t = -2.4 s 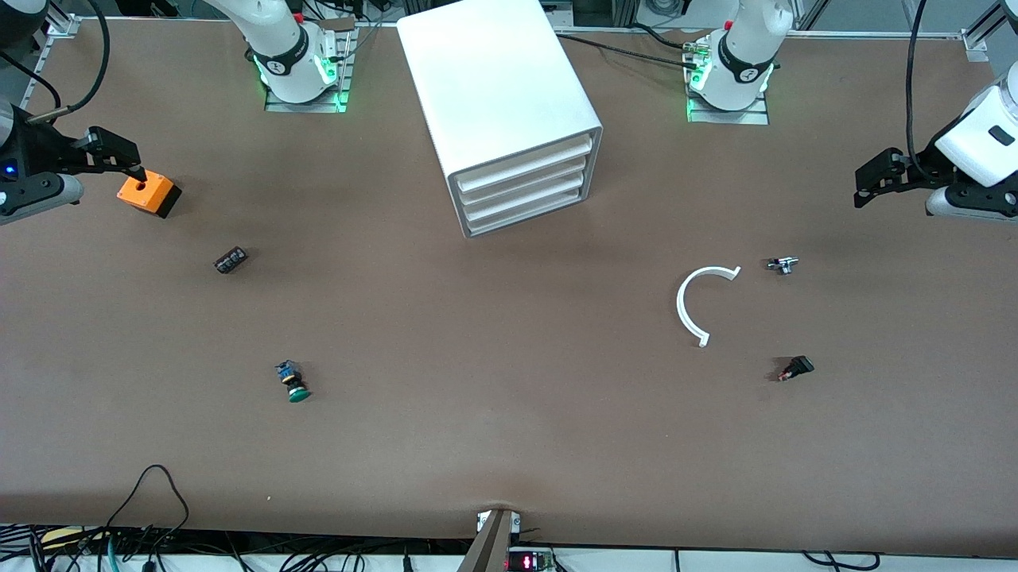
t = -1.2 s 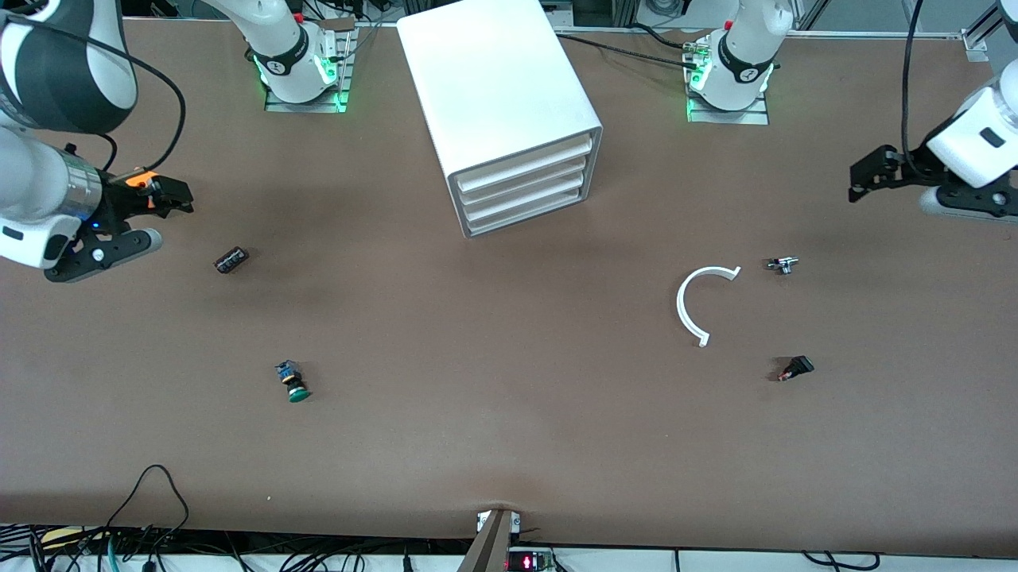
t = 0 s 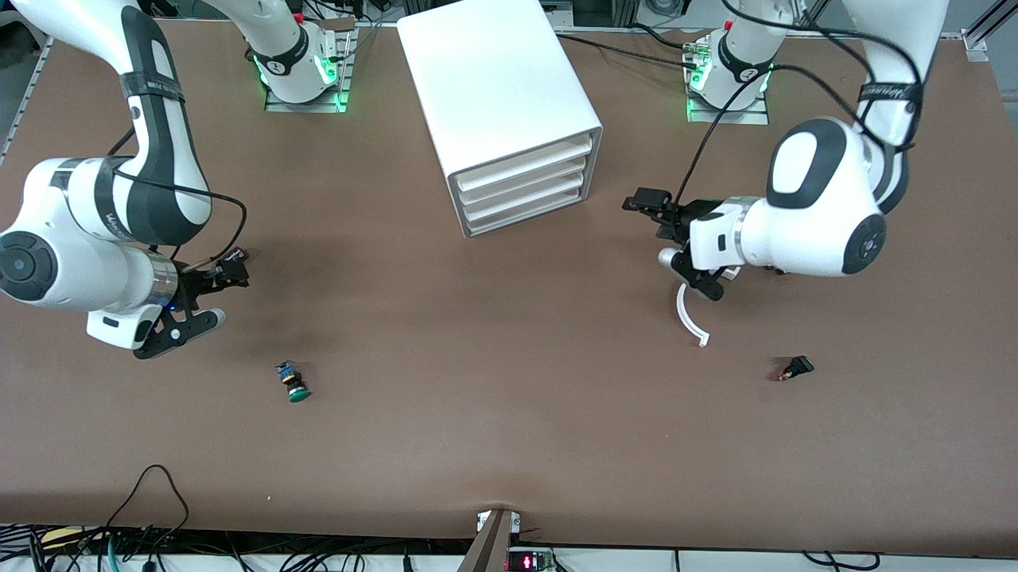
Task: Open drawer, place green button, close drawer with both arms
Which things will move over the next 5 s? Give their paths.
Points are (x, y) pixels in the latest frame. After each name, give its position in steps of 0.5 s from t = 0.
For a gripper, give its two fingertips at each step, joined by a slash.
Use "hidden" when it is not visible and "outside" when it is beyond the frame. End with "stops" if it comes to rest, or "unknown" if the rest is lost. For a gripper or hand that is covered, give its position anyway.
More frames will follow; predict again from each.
green push button: (293, 381) (293, 381) (293, 381) (293, 381) (293, 381) (293, 381) (293, 381) (293, 381) (297, 385) (304, 391) (317, 392)
white drawer: (506, 153) (506, 153) (506, 153) (506, 153) (506, 153) (506, 153) (506, 154) (510, 161) (516, 174) (523, 189) (530, 205)
robot's left gripper: (625, 205)/(655, 231) (594, 209)/(609, 236) (570, 196)/(575, 221) (562, 193)/(563, 216) (551, 184)/(551, 203) (543, 181)/(544, 192) (543, 187)/(543, 190) (545, 192)/(545, 195) (552, 209)/(552, 212) (558, 226)/(558, 229) (569, 239)/(569, 242)
robot's right gripper: (196, 304)/(242, 283) (232, 323)/(273, 300) (252, 345)/(290, 321) (250, 358)/(285, 330) (248, 377)/(285, 349) (258, 395)/(295, 368) (276, 393)/(310, 364) (280, 390)/(306, 368) (289, 386)/(301, 376) (289, 390)/(301, 379) (309, 399)/(321, 385)

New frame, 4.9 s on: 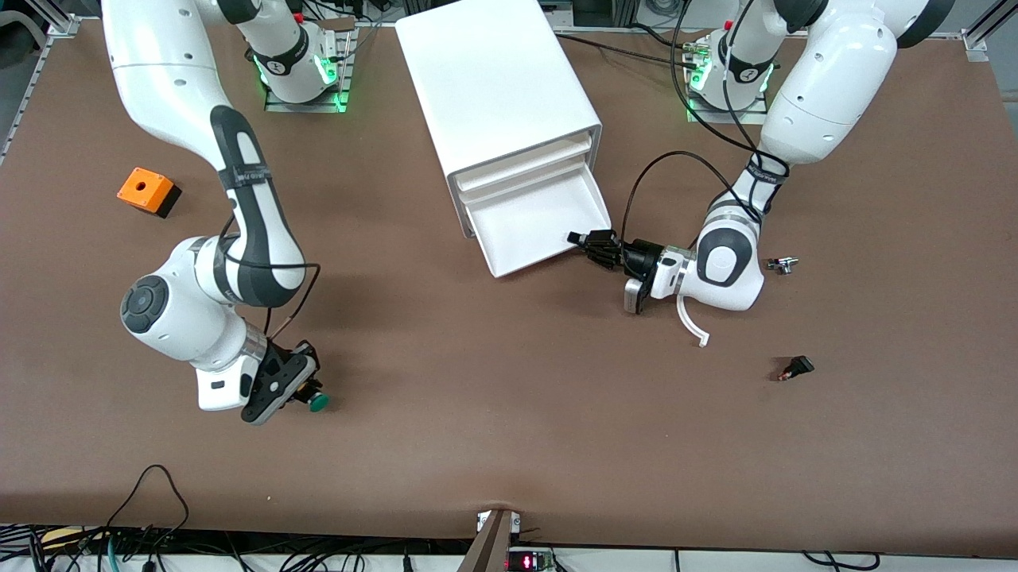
green push button: (310, 396) (373, 367) (437, 338) (485, 310) (515, 284) (544, 259) (551, 253) stops
white drawer: (530, 203) (535, 214) (541, 225) (546, 233) (549, 240) stops
robot's left gripper: (568, 238)/(569, 241) (580, 253)/(580, 255) (584, 260)/(585, 262) (592, 272)/(593, 274) (602, 278)/(605, 290) (606, 277)/(610, 294) (610, 278)/(614, 295) (620, 286)/(626, 302) (637, 305)/(654, 317) (649, 317)/(680, 321) (640, 316)/(678, 308)
robot's right gripper: (304, 398)/(316, 385) (376, 381)/(385, 366) (433, 351)/(439, 334) (484, 321)/(484, 305) (521, 292)/(516, 277) (542, 272)/(536, 259) (550, 263)/(543, 251) (554, 266)/(548, 253) (558, 266)/(551, 254) (559, 268)/(551, 252) (565, 274)/(550, 244)

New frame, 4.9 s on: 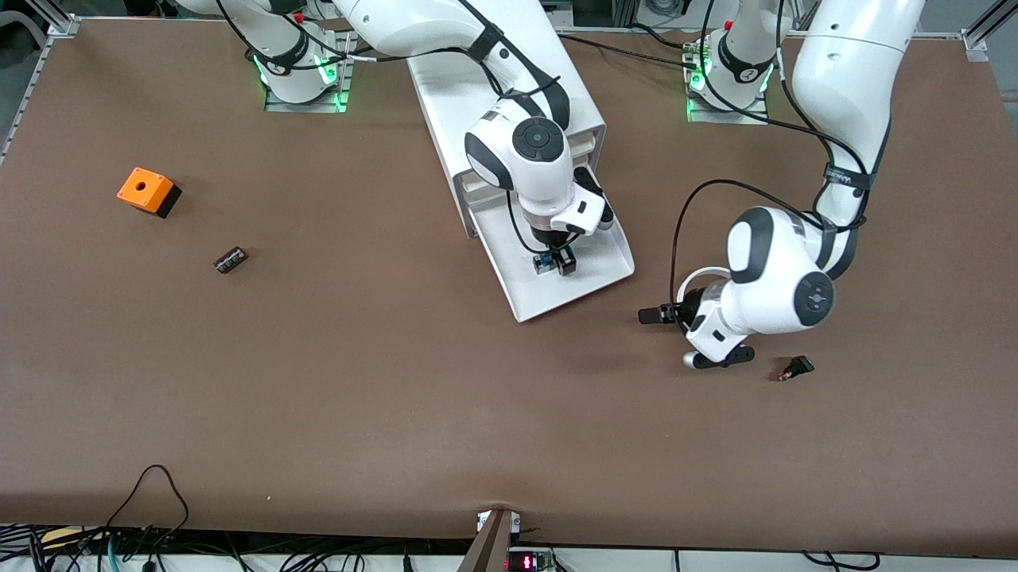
green push button: (553, 259) (553, 259) (553, 259) (552, 256) (542, 243) (530, 217) (523, 199) hidden hidden hidden hidden
white drawer: (552, 246) (552, 246) (552, 246) (550, 244) (540, 229) (527, 201) (520, 183) (515, 172) (510, 162) (507, 155) (506, 153)
robot's left gripper: (641, 316)/(678, 311) (636, 319)/(675, 306) (614, 319)/(652, 304) (582, 305)/(620, 291) (566, 289)/(604, 276) (552, 258)/(590, 249) (542, 243)/(581, 234) (528, 220)/(567, 211) (523, 207)/(562, 199) (529, 217)/(570, 207) (584, 263)/(627, 247)
robot's right gripper: (563, 271)/(551, 247) (551, 273)/(538, 232) (507, 293)/(506, 247) (445, 302)/(465, 252) (355, 314)/(401, 273) (218, 316)/(276, 292) (96, 291)/(160, 275) (109, 275)/(171, 259) (146, 270)/(207, 256) (121, 257)/(181, 244) (84, 234)/(147, 218)

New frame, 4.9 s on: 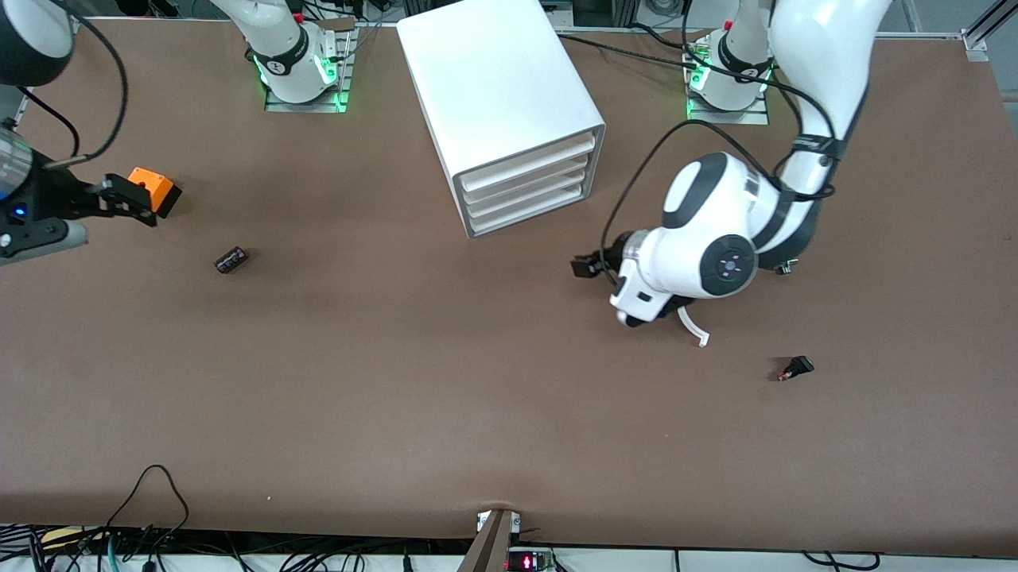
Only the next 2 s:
robot's left gripper: (577, 259)/(620, 242) (625, 272)/(675, 260) (698, 265)/(753, 265) (799, 233)/(860, 243) (831, 208)/(893, 215)
robot's right gripper: (89, 239)/(153, 223) (60, 215)/(122, 200) (52, 197)/(117, 182) (61, 191)/(125, 176) (63, 187)/(126, 172)

